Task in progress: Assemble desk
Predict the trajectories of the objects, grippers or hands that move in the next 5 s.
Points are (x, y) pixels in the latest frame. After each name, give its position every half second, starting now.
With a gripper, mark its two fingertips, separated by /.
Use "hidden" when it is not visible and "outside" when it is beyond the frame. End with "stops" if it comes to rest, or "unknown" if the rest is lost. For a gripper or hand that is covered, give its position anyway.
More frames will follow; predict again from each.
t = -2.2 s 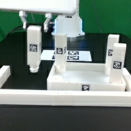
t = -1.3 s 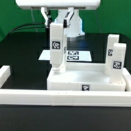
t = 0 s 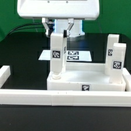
white desk leg: (57, 55) (56, 57) (54, 58) (53, 59) stops
white desk top with attached legs: (86, 77) (85, 77) (83, 77) stops
gripper: (52, 36)/(64, 37) (52, 38)/(63, 39) (49, 41)/(60, 42) (50, 42)/(61, 43) (43, 35)/(68, 36) (41, 29)/(67, 30) (39, 33)/(65, 33) (38, 40)/(63, 40) (37, 43)/(63, 43) (44, 44)/(58, 44) (45, 44)/(56, 44)

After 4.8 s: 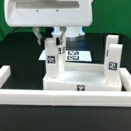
white desk leg: (52, 59) (54, 60) (56, 60) (58, 61) (58, 61) (58, 61) (58, 61) (58, 61) (58, 61) (58, 61) (60, 62)
white desk top with attached legs: (83, 77) (85, 77) (87, 77) stops
gripper: (45, 44)/(56, 44) (47, 44)/(56, 45) (48, 44)/(53, 46) (52, 44)/(53, 46) (52, 42)/(63, 46) (50, 44)/(68, 46) (47, 46)/(72, 46) (46, 47)/(68, 47) (51, 47)/(63, 47) (53, 47)/(62, 48) (57, 47)/(61, 49)

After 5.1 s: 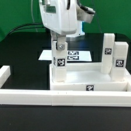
gripper: (57, 47)/(60, 49) (54, 46)/(64, 50) (51, 49)/(72, 51) (48, 50)/(73, 50) (46, 51)/(71, 49) (53, 51)/(64, 50) (54, 50)/(65, 51) (56, 50)/(63, 52) (58, 50)/(62, 52) (54, 49)/(70, 53) (49, 49)/(72, 51)

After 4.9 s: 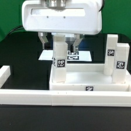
white desk leg: (60, 63) (60, 63) (60, 63) (59, 63) (59, 63) (59, 64) (59, 64) (59, 64) (59, 64) (59, 64) (57, 64)
gripper: (49, 49)/(72, 51) (48, 51)/(73, 51) (52, 51)/(67, 51) (54, 51)/(65, 51) (54, 51)/(64, 53) (55, 51)/(61, 53) (51, 50)/(67, 55) (50, 52)/(74, 54) (46, 52)/(72, 53) (50, 53)/(66, 53) (52, 53)/(64, 53)

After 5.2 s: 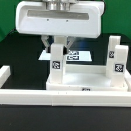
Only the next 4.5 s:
white desk leg: (57, 64) (60, 64) (59, 64) (59, 64) (59, 64) (59, 64) (59, 64) (59, 64) (54, 64) (53, 64)
gripper: (52, 52)/(63, 53) (57, 52)/(65, 54) (56, 52)/(66, 55) (48, 50)/(71, 54) (45, 51)/(71, 52) (46, 52)/(71, 52) (50, 52)/(66, 52) (52, 52)/(64, 52) (51, 51)/(61, 53) (49, 50)/(60, 53)

